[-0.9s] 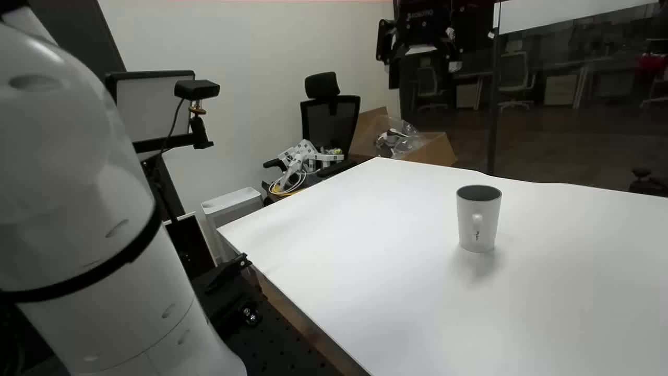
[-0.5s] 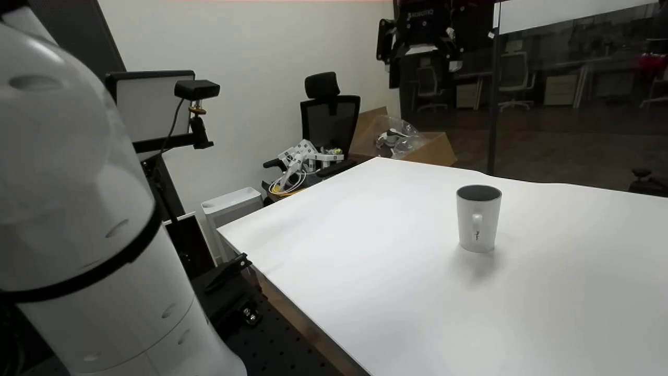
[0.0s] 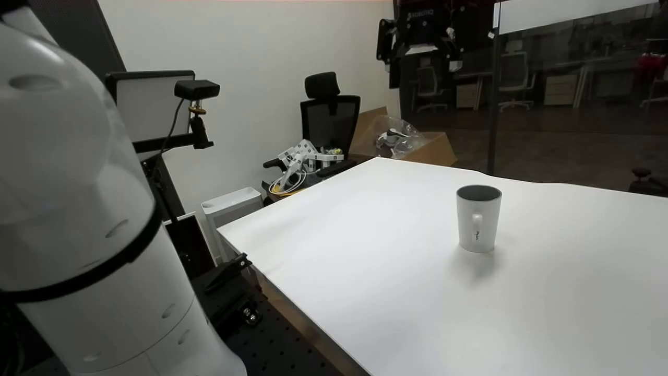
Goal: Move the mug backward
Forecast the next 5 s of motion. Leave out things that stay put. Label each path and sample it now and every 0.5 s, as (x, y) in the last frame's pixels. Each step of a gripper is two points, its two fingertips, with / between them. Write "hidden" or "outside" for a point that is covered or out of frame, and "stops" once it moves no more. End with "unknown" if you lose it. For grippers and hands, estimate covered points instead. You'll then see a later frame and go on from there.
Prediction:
gripper: (446, 88)/(398, 88) (469, 85)/(419, 87) (512, 133)/(460, 135) (524, 154)/(472, 156) (514, 164)/(470, 158) (515, 179)/(473, 170) (520, 190)/(479, 177) (518, 207)/(479, 191) (514, 220)/(479, 203) (505, 219)/(489, 211) (492, 211)/(489, 210)

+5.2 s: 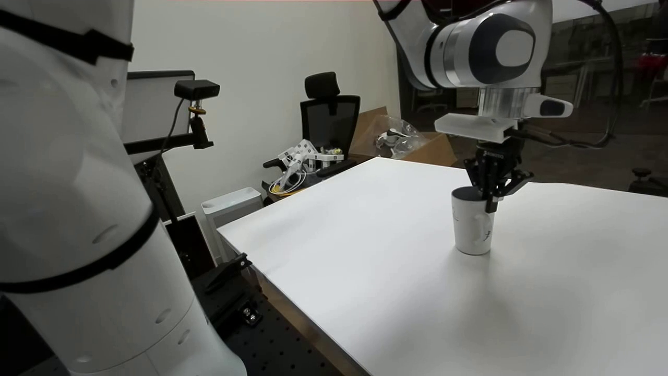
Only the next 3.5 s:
white mug: (473, 220) (473, 218) (466, 201) (460, 190) (469, 190) (481, 192) stops
gripper: (491, 211)/(487, 209) (491, 210)/(488, 208) (481, 194)/(478, 193) (472, 182)/(469, 181) (485, 185)/(482, 183) (497, 185)/(494, 183) (505, 183)/(489, 176) (502, 167)/(473, 156)

